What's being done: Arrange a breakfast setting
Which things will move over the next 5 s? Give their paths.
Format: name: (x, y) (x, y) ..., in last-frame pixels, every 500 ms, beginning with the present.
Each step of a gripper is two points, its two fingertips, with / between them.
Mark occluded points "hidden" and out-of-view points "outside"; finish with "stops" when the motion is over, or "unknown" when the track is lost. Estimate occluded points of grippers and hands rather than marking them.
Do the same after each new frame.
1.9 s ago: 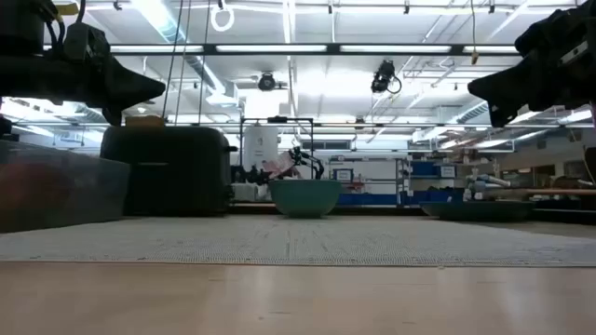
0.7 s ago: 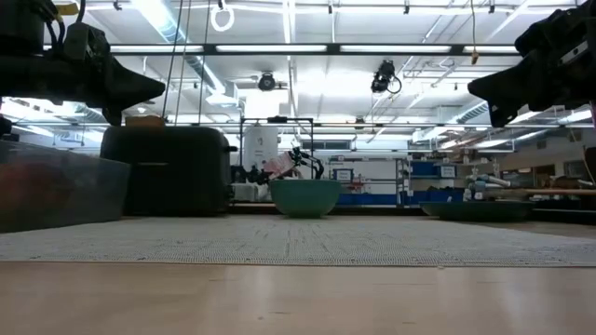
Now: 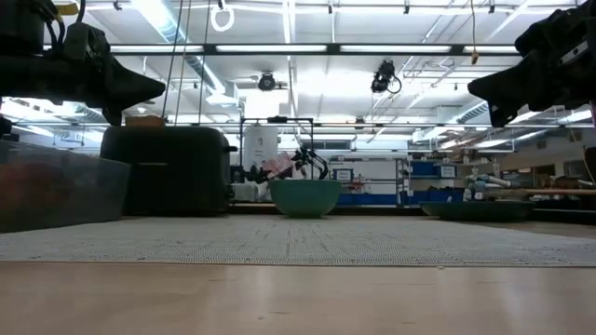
green plate: (477, 210) (477, 210) (477, 210) (477, 210) (477, 210) (477, 210) (477, 210) (477, 210) (477, 210) (470, 203) (386, 162)
robot's left gripper: (166, 90)/(165, 88) (166, 90)/(165, 88) (166, 90)/(165, 88) (166, 90)/(165, 88) (166, 90)/(165, 88) (166, 90)/(165, 88) (166, 90)/(165, 88) (166, 82)/(165, 79) (162, 54)/(161, 49) outside outside
robot's right gripper: (467, 87)/(465, 89) (467, 87)/(465, 89) (467, 87)/(465, 89) (465, 78)/(464, 80) (470, 26)/(469, 29) (448, 36)/(449, 38) (415, 94)/(426, 100) (432, 179)/(445, 178) (440, 217)/(450, 215) (443, 203)/(443, 203) (398, 148)/(397, 148)

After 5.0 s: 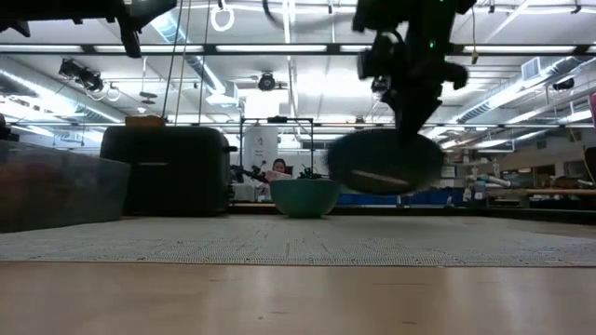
green plate: (386, 162) (214, 140) (121, 180) (120, 206) (134, 217) stops
green bowl: (304, 198) (304, 198) (304, 198) (304, 198) (304, 198) (304, 198) (309, 194) (302, 156) (296, 172) (294, 187) (294, 193)
robot's right gripper: (398, 148)/(397, 148) (281, 150)/(279, 149) (248, 199)/(245, 197) (257, 193)/(237, 178) (283, 97)/(283, 100) (296, 185)/(300, 184) (301, 196)/(301, 195) (301, 139)/(300, 139) (307, 176)/(307, 176) (298, 181)/(298, 181) (301, 163)/(295, 165)

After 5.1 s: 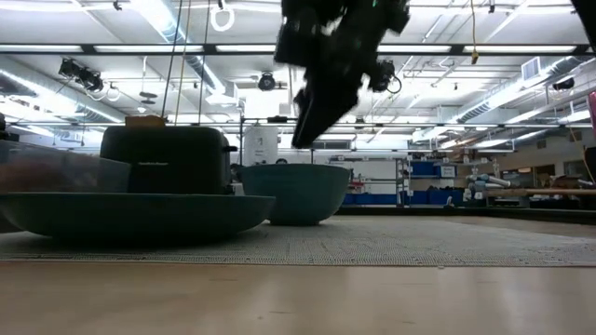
robot's right gripper: (302, 138)/(296, 142) outside outside outside outside outside outside outside outside outside outside

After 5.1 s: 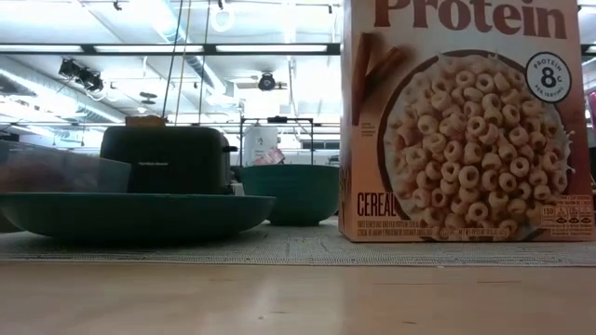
green plate: (134, 217) (134, 217) (143, 217) (156, 218) (156, 218) (156, 218) (156, 218) (151, 218) stops
Cheerios cereal box: (463, 82) (466, 81) (475, 79) (474, 80) (454, 85) (441, 90) (424, 73) (372, 39) hidden hidden hidden
gray woven placemat: (296, 238) (296, 238) (304, 239) (315, 239) stops
robot's left gripper: outside (336, 25)/outside (353, 32)/outside (353, 8)/outside (356, 8)/outside (359, 28)/outside (359, 23)/(374, 0) outside outside outside outside

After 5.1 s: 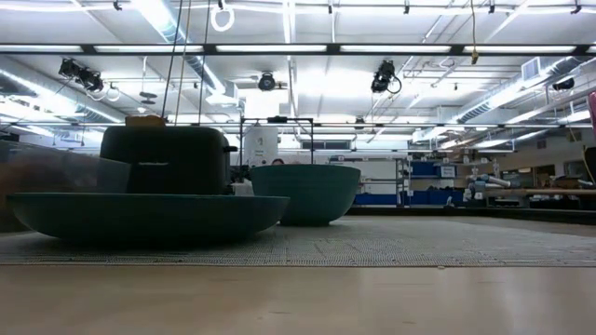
Cheerios cereal box: hidden hidden hidden hidden hidden hidden hidden (389, 7) (407, 51) (408, 70) (406, 74)
robot's left gripper: outside outside outside outside outside outside outside (170, 22)/outside (173, 24)/outside (180, 32)/outside (175, 35)/(199, 3)
robot's right gripper: outside outside outside outside outside outside outside outside (478, 13)/(461, 39) (473, 26)/(458, 49) (466, 19)/(451, 40)

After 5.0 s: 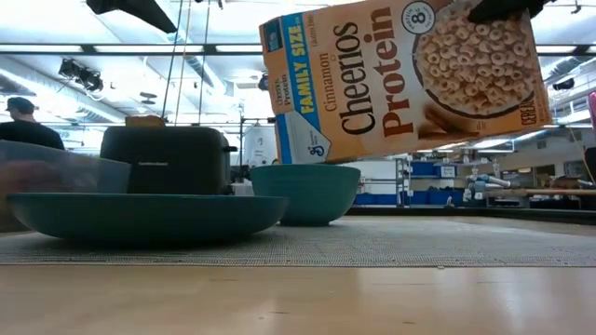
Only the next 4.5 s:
Cheerios cereal box: (406, 74) (406, 74) (408, 72) (410, 69) (413, 70) (416, 74) (418, 72) (421, 69) (430, 56) (439, 45)
robot's left gripper: (175, 35)/(199, 3) (174, 35)/(198, 2) (174, 35)/(198, 2) (173, 35)/(198, 2) (175, 34)/(200, 0) (175, 34)/outside (178, 31)/outside (181, 28)/outside outside outside
robot's right gripper: (466, 19)/(451, 40) (464, 23)/(450, 41) (469, 21)/(454, 38) (471, 10)/(455, 27) (474, 10)/(456, 28) (474, 16)/(457, 31) (479, 9)/(461, 25) (480, 5)/(462, 22) (490, 2)/(472, 22) outside/(490, 11)

